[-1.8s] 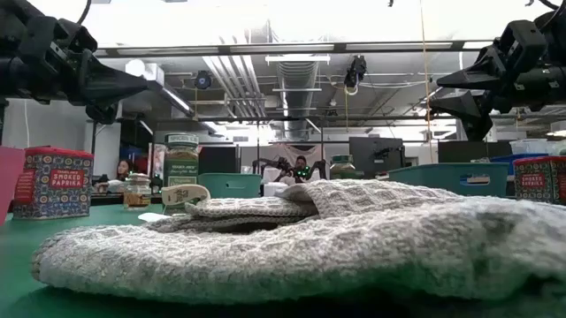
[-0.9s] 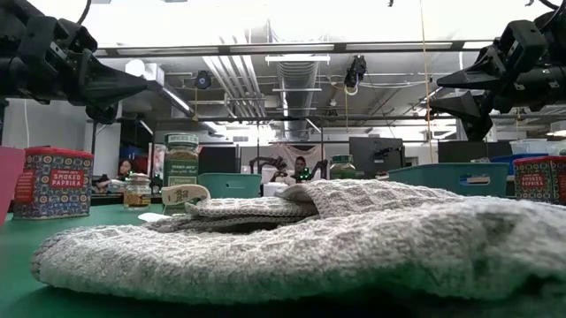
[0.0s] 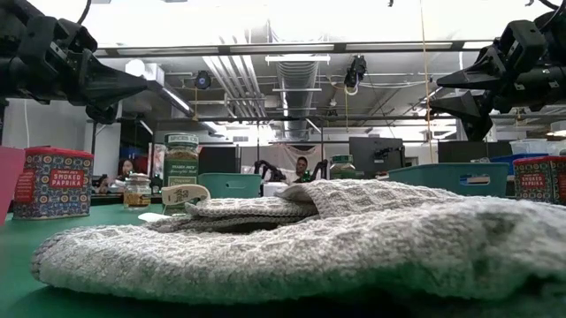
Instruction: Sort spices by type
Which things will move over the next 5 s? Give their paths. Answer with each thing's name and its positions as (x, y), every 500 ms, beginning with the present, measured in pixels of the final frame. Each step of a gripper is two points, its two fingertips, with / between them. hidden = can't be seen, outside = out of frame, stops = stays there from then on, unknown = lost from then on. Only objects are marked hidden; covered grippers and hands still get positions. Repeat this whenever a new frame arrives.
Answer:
robot's left gripper: (145, 86)/(145, 86) (145, 86)/(145, 86) (145, 86)/(145, 86) (145, 86)/(145, 86) (145, 86)/(145, 86) (133, 15)/(133, 15) (131, 15)/(131, 15) (164, 43)/(164, 43) (173, 43)/(173, 43) (197, 61)/(197, 61) (208, 68)/(208, 68)
robot's right gripper: (435, 96)/(430, 114) (435, 96)/(430, 114) (435, 96)/(430, 114) (434, 97)/(430, 115) (430, 42)/(425, 67) (387, 52)/(394, 70) (359, 93)/(369, 103) (335, 101)/(345, 111) (327, 118)/(339, 126) (341, 132)/(354, 137) (350, 127)/(363, 132)

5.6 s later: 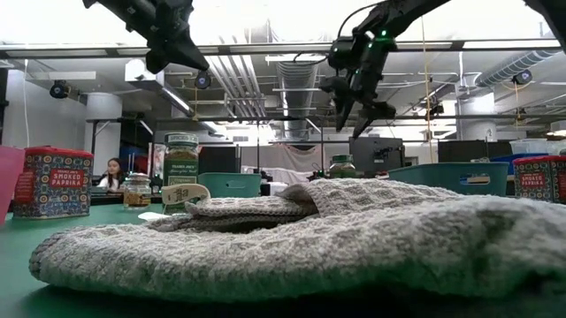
green-lidded herb jar: (342, 180) (340, 180) (344, 180) (346, 180) (346, 180) (346, 180) (347, 180) (346, 167) (366, 113) (395, 61) (425, 111)
robot's left gripper: (208, 68)/(208, 68) (208, 68)/(208, 68) (208, 68)/(208, 68) (208, 68)/(208, 68) (208, 68)/(208, 68) (211, 76)/(211, 76) (215, 75)/(215, 75) (216, 73)/(216, 73) (234, 48)/(235, 46) (245, 58)/(249, 52) (251, 57)/(255, 51)
robot's right gripper: (339, 133)/(353, 139) (333, 158)/(356, 166) (338, 157)/(357, 162) (338, 155)/(358, 160) (335, 144)/(353, 151) (336, 152)/(356, 156) (338, 168)/(355, 170) (340, 164)/(353, 166) (327, 80)/(339, 90) (394, 37)/(414, 46) (429, 94)/(453, 95)

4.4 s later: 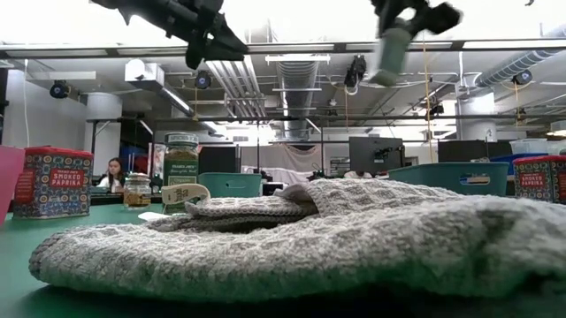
green-lidded herb jar: (391, 55) (421, 105) (433, 135) (433, 153) (432, 170) (436, 170) stops
robot's left gripper: (244, 57)/(247, 51) (251, 58)/(256, 52) (246, 57)/(250, 52) (239, 54)/(243, 49) (238, 56)/(241, 52) (237, 55)/(240, 51) (224, 39)/(227, 32) outside outside outside outside
robot's right gripper: (385, 38)/(404, 48) (434, 87)/(458, 87) (421, 135)/(446, 135) (419, 153)/(446, 154) (429, 130)/(460, 129) (429, 85)/(439, 89) (428, 103)/(428, 103) (429, 119)/(429, 119) (450, 139)/(450, 139) (438, 142)/(438, 142) (449, 130)/(449, 130)

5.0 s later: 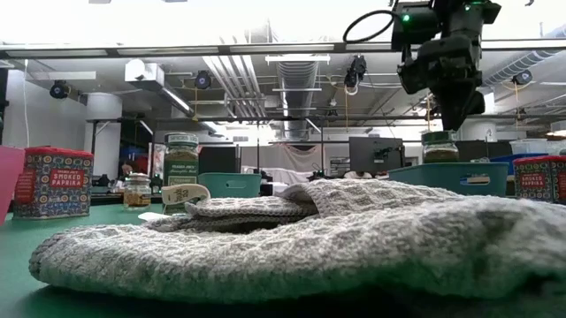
green-lidded herb jar: (440, 170) (439, 170) (438, 170) (437, 170) (433, 170) (428, 171) (426, 172) stops
robot's right gripper: (449, 130)/(449, 130) (433, 101)/(433, 101) (431, 117)/(431, 117) (423, 129)/(423, 129) (421, 134)/(421, 134) (425, 118)/(425, 118) (447, 102)/(447, 102) (440, 130)/(440, 130) (423, 146)/(423, 146) (407, 146)/(407, 146) (401, 114)/(401, 114)

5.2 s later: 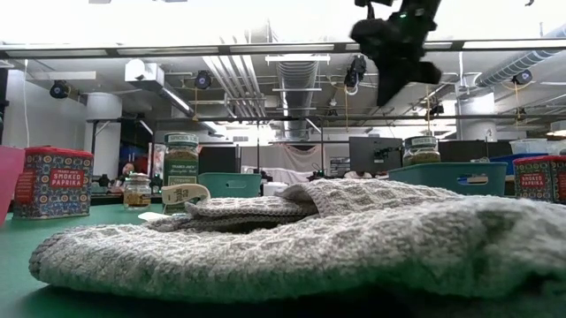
small glass spice jar: (137, 192) (137, 192) (137, 192) (137, 192) (137, 192) (137, 192) (137, 192) (134, 191) (174, 163) (214, 135) (221, 144)
robot's left gripper: outside (191, 13)/(192, 10) (171, 51)/(174, 48) (141, 107)/(145, 105) (133, 157)/(143, 153) (132, 178)/(149, 176) (128, 194)/(145, 192) (127, 193)/(138, 192) (177, 120)/(185, 116) (212, 131)/(218, 128) (218, 147)/(223, 144)
robot's right gripper: (376, 104)/(376, 104) (348, 98)/(348, 98) (356, 98)/(356, 98) (356, 99)/(356, 99) (358, 100)/(358, 100) (358, 100)/(358, 100) (359, 100)/(359, 100) (359, 100)/(359, 100) (365, 94)/(365, 94) (367, 98)/(367, 98) (371, 100)/(371, 101)

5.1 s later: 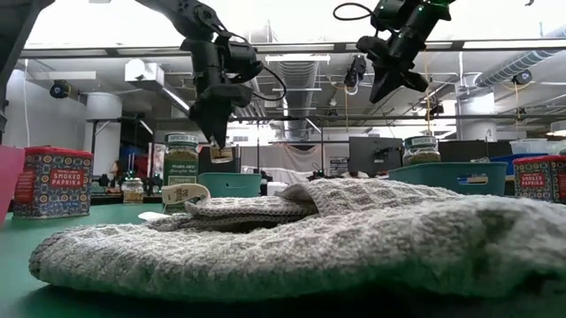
small glass spice jar: (220, 148) (223, 150) (226, 153) (225, 155) (220, 164) (222, 174) (221, 179) (227, 184) stops
robot's left gripper: (217, 148)/(221, 146) (227, 147)/(230, 145) (215, 154)/(219, 153) (221, 156)/(225, 156) (218, 157)/(223, 156) (217, 173)/(221, 174) (217, 176)/(223, 176) (218, 175)/(223, 176) (218, 156)/(222, 155) (225, 101)/(227, 94) (220, 59)/(221, 52)
robot's right gripper: (372, 102)/(372, 102) (373, 104)/(373, 104) (374, 105)/(374, 105) (374, 105)/(374, 105) (373, 97)/(373, 97) (373, 98)/(373, 98) (373, 98)/(373, 98) (375, 98)/(375, 98) (375, 98)/(375, 98) (382, 99)/(382, 99) (443, 98)/(443, 98)

